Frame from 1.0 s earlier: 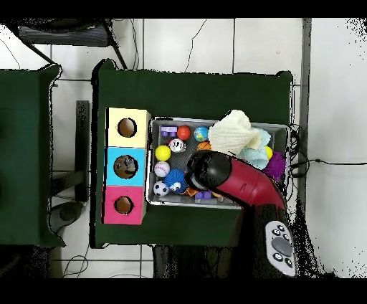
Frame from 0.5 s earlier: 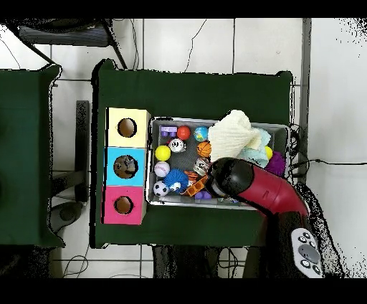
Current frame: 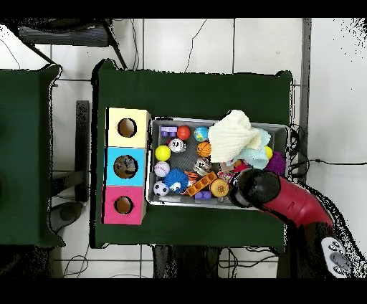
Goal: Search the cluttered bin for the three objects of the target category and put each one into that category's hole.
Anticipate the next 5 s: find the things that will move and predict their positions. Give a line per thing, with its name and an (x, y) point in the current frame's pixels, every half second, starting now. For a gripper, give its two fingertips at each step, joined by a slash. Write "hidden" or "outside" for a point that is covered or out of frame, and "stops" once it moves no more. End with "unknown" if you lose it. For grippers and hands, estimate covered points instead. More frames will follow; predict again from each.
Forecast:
small clear plastic bottle: (231, 199) (231, 199) (231, 199) (231, 199) (230, 199) (229, 198) (228, 198) (224, 198) (202, 197) (180, 198) (165, 198)
small purple building block: (203, 196) (203, 196) (203, 196) (203, 196) (201, 196) (201, 196) (202, 196) (200, 196) (189, 196) hidden hidden
silver patterned ball: (202, 166) (202, 166) (202, 166) (202, 166) (201, 166) (199, 165) (195, 162) stops
gripper: (239, 184)/(248, 191) (244, 187)/(253, 194) (236, 197)/(244, 204) (233, 197)/(241, 204) (228, 195)/(236, 202) (227, 196)/(231, 200) (223, 196)/(228, 199) (218, 198)/(222, 201) (205, 192)/(209, 195) (185, 191)/(189, 194) (171, 194)/(175, 197)

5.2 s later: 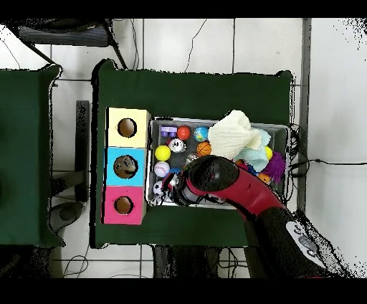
small clear plastic bottle: (161, 198) (158, 189) (146, 174) (129, 162) (121, 157) (120, 157) (123, 159) (124, 163) (125, 166) stops
gripper: (168, 193)/(172, 196) (164, 183)/(168, 186) (153, 170)/(157, 174) (132, 157)/(136, 162) (125, 150)/(129, 155) (126, 153)/(130, 157) (128, 155)/(133, 161) (127, 157)/(135, 166) (128, 161)/(136, 169) (135, 162)/(145, 170) (156, 149)/(167, 155)

